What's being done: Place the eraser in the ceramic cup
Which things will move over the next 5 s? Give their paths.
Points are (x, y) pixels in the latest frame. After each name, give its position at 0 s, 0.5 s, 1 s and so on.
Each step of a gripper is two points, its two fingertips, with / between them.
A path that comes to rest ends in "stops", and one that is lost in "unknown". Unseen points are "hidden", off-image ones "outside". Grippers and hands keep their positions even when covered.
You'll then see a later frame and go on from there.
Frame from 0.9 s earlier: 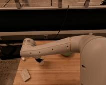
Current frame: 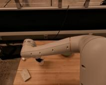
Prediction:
robot's right gripper: (40, 58)/(40, 58) (40, 58)/(40, 58) (41, 58)/(40, 57) (41, 57)/(40, 57) (41, 57)/(40, 57) (41, 57)/(39, 57) (41, 57)/(39, 57) (40, 58)/(39, 58) (40, 59)/(39, 59) (39, 59)/(38, 59) (42, 59)/(35, 59)

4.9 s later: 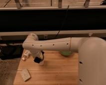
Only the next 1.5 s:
robot's right gripper: (41, 59)/(35, 59) (45, 59)/(32, 58) (45, 58)/(33, 57) (46, 57)/(33, 56)

